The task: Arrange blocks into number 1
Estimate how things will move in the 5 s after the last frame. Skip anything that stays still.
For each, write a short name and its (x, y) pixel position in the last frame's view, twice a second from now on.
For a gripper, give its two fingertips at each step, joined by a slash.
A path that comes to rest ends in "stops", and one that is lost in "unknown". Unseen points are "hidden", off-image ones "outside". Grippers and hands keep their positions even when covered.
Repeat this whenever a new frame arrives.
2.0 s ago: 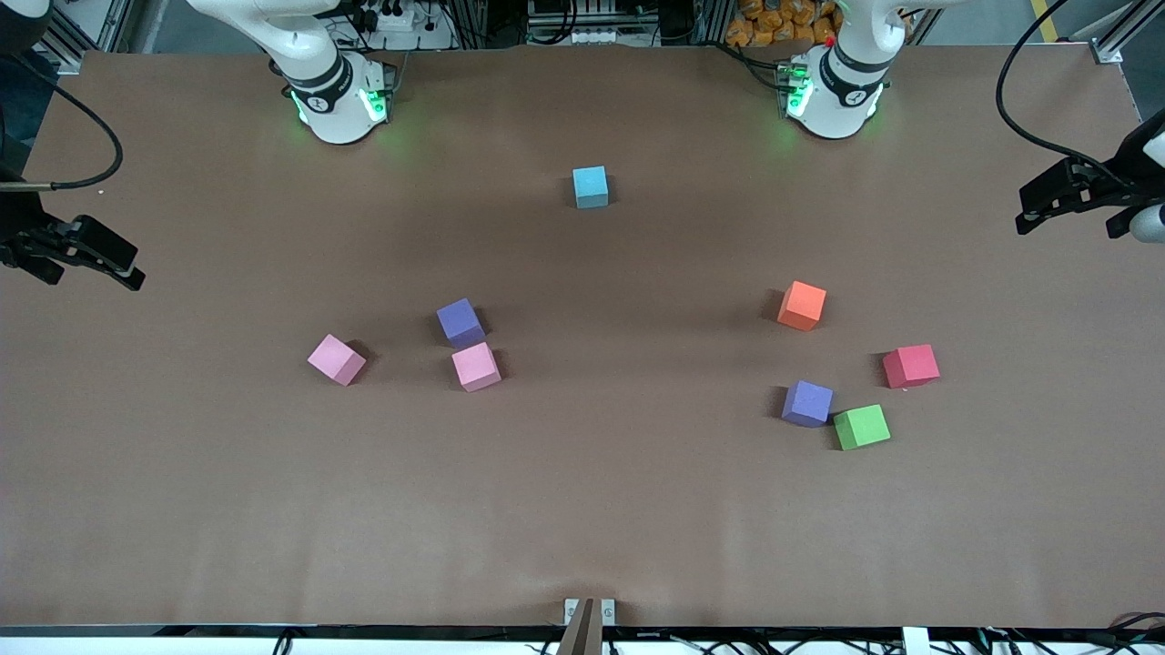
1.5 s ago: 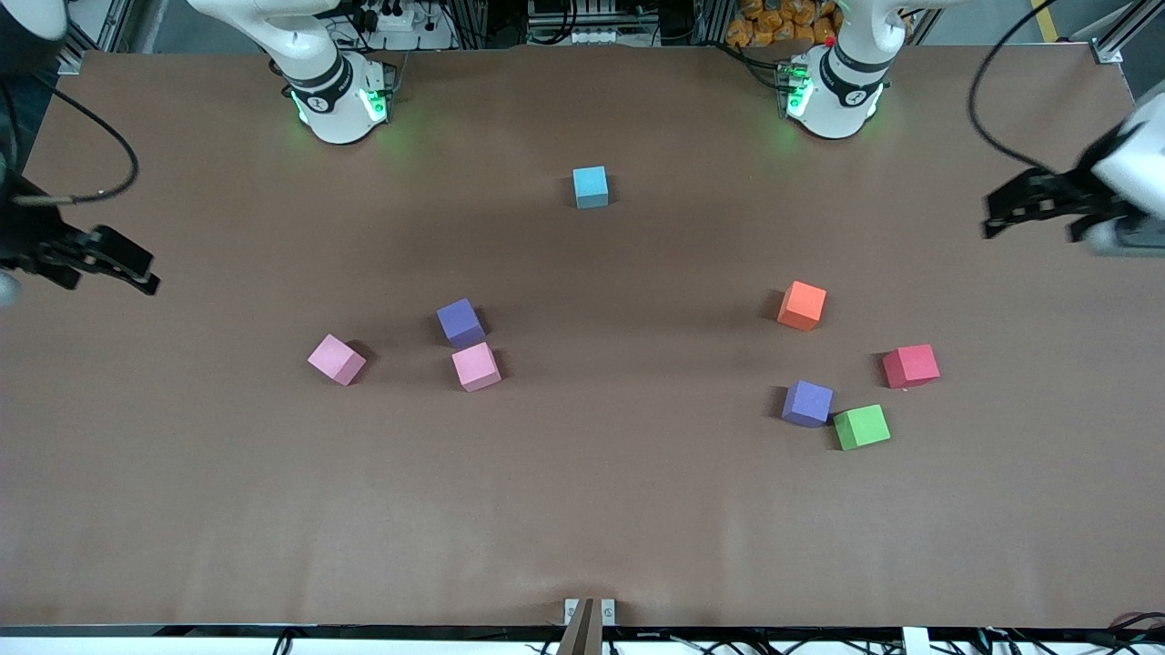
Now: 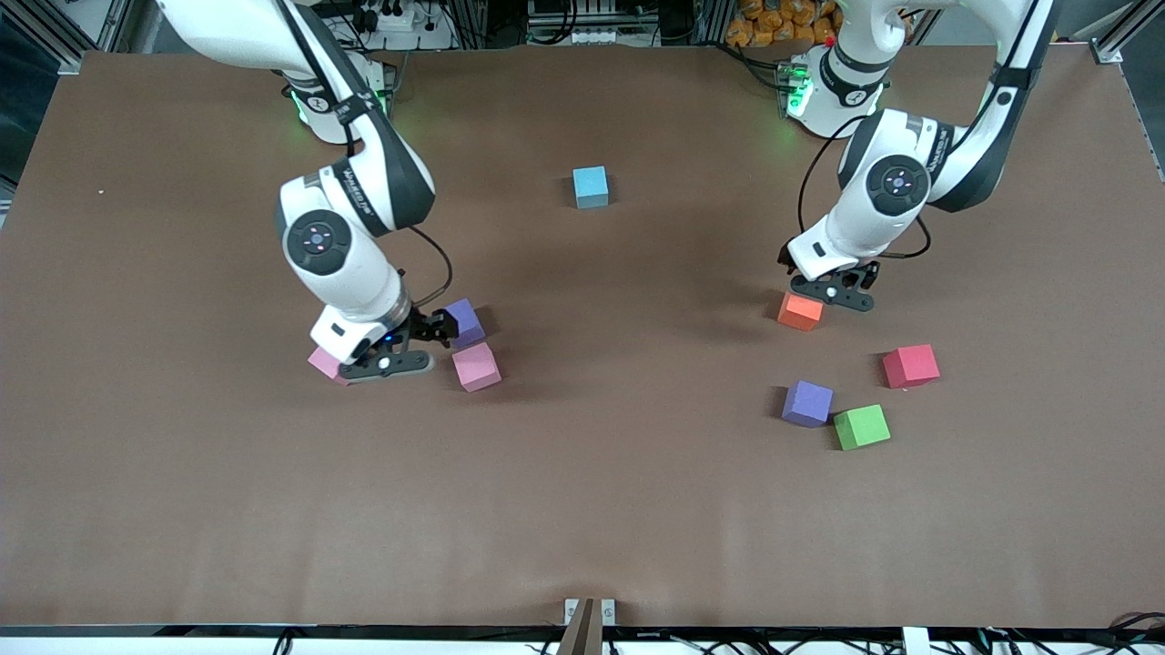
orange block: (801, 306) (799, 308) (797, 310) (775, 307) (696, 284) (630, 245) (600, 227) (593, 220) stops
purple block: (461, 324) (461, 324) (461, 324) (461, 324) (461, 324) (458, 324) (442, 321) (433, 316) (439, 312) stops
robot's left gripper: (792, 272)/(841, 286) (780, 284)/(827, 299) (779, 290)/(823, 305) (774, 301)/(804, 307) (675, 270)/(705, 272) (615, 233)/(644, 237) (583, 211)/(611, 214) (581, 208)/(608, 210) (575, 208)/(602, 210) stops
robot's right gripper: (392, 350)/(445, 343) (420, 344)/(468, 327) (427, 342)/(474, 324) (433, 336)/(478, 318) (436, 334)/(479, 316) (448, 329)/(476, 320) (426, 327)/(457, 319) (411, 317)/(443, 309) (427, 309)/(459, 302) stops

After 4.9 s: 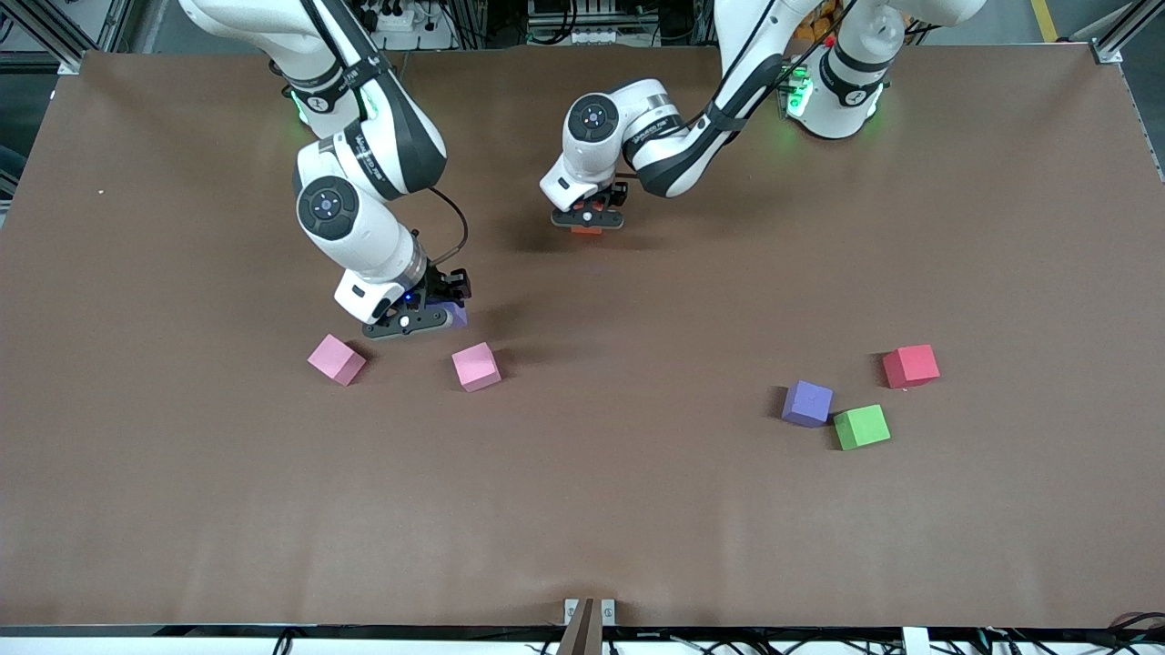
purple block: (444, 309) (445, 309) (508, 288) (567, 270) (590, 259) (595, 244) (594, 237) stops
robot's left gripper: (571, 205)/(602, 206) (569, 219)/(614, 219) (636, 268)/(688, 257) (746, 330)/(799, 315) (776, 355)/(831, 352) (798, 373)/(851, 379) (796, 382)/(848, 397) (795, 387)/(846, 404) (795, 394)/(845, 410) (791, 397)/(840, 413) (789, 396)/(835, 411)
robot's right gripper: (427, 309)/(460, 303) (427, 309)/(460, 303) (467, 292)/(500, 287) (553, 267)/(583, 263) (571, 262)/(601, 258) (578, 241)/(607, 236) (578, 237)/(607, 233) (570, 238)/(612, 233) (531, 259)/(580, 259) (449, 326)/(499, 321) (446, 354)/(495, 343)

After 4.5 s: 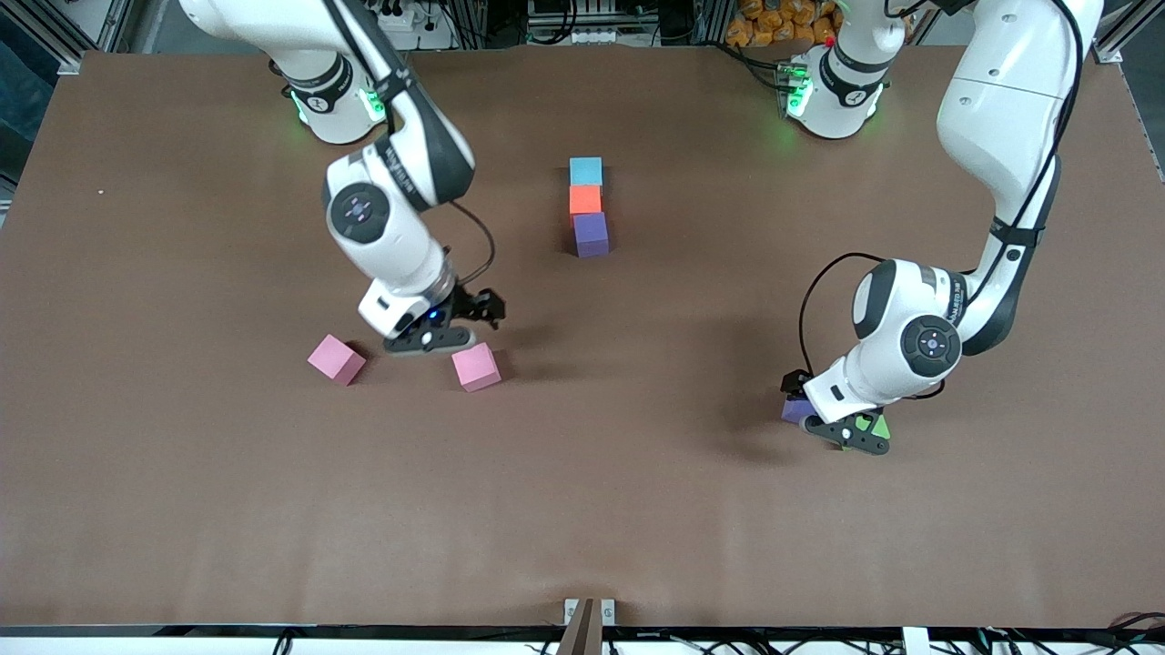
pink block: (477, 368) (477, 368) (477, 368) (477, 368) (477, 368) (477, 368) (477, 368) (473, 370) (454, 379) (433, 385) (435, 382)
robot's left gripper: (792, 397)/(840, 413) (789, 397)/(834, 411) (783, 398)/(812, 407) (706, 367)/(734, 372) (638, 302)/(666, 304) (603, 266)/(630, 267) (589, 263)/(615, 264) (582, 260)/(608, 261) stops
robot's right gripper: (443, 332)/(494, 326) (447, 356)/(495, 344) (444, 364)/(492, 352) (444, 375)/(492, 364) (446, 377)/(494, 366) (448, 376)/(495, 365) (452, 375)/(499, 363) (451, 375)/(490, 365) (441, 383)/(472, 377) (401, 388)/(434, 384) (410, 385)/(443, 381)

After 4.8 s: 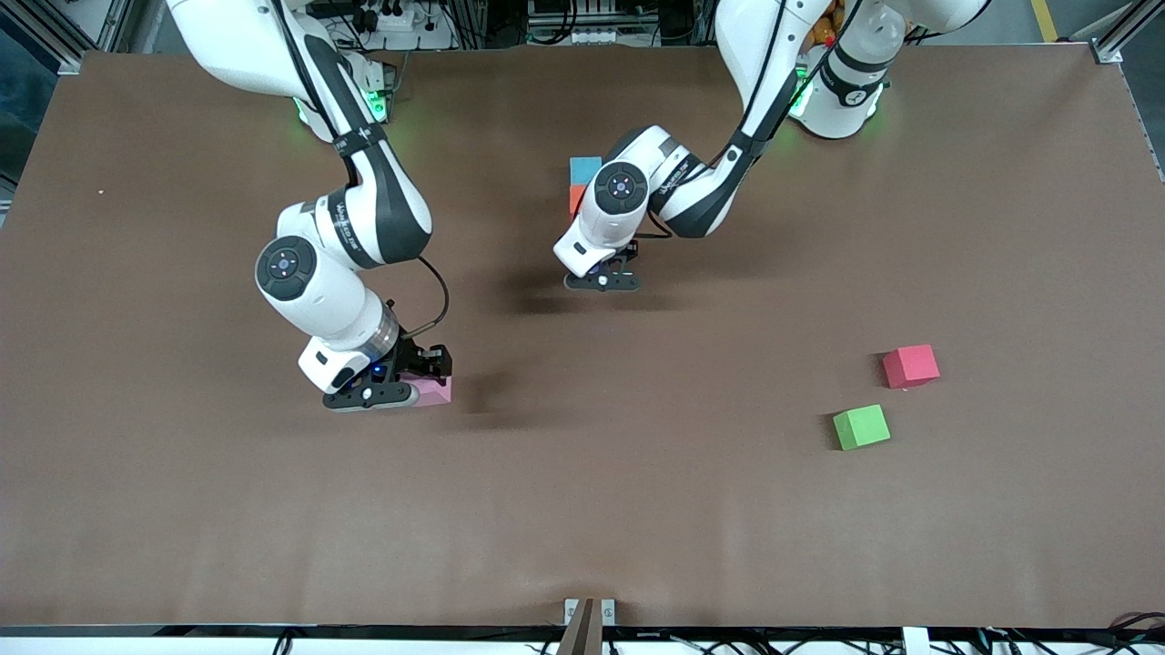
pink block: (430, 384) (446, 378) (488, 356) (557, 317) (592, 298) (601, 293) (600, 289) (599, 287) hidden (599, 287) (599, 287)
robot's left gripper: (578, 261)/(604, 261) (572, 274)/(618, 271) (628, 307)/(678, 298) (751, 352)/(801, 340) (887, 351)/(945, 341) (968, 319)/(1031, 305) (1007, 265)/(1078, 254) (1002, 250)/(1076, 241) stops
robot's right gripper: (409, 385)/(442, 382) (410, 385)/(443, 382) (466, 358)/(500, 355) (545, 313)/(577, 305) (575, 298)/(606, 291) (584, 293)/(615, 286) (582, 291)/(613, 284) (578, 288)/(615, 280) (546, 310)/(595, 306) (389, 356)/(451, 355) (216, 334)/(287, 337)

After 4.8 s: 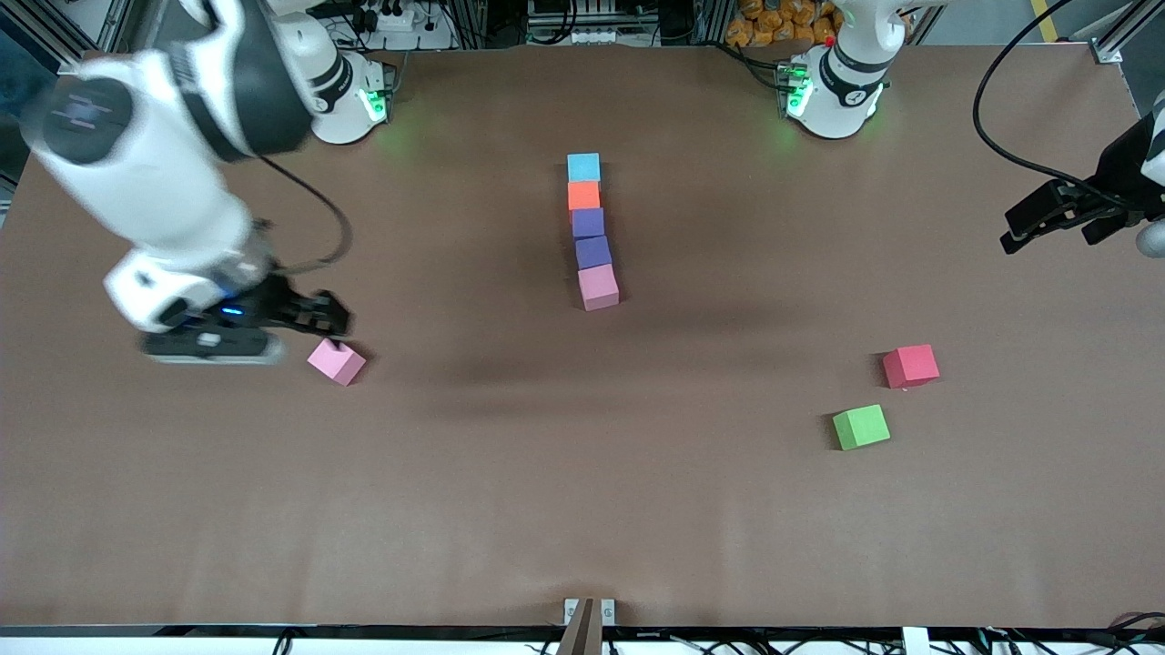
robot's left gripper: (1007, 247)/(1082, 238) (994, 238)/(1070, 231) (965, 235)/(1041, 233) (960, 234)/(1037, 233) (970, 237)/(1046, 235) stops
robot's right gripper: (268, 345)/(337, 346) (127, 310)/(200, 320) (70, 260)/(147, 273) (55, 257)/(135, 266) (40, 256)/(122, 262) (43, 255)/(125, 262) (49, 255)/(130, 261) (49, 257)/(131, 263) (52, 261)/(132, 267) (46, 268)/(124, 277) (36, 271)/(114, 280)

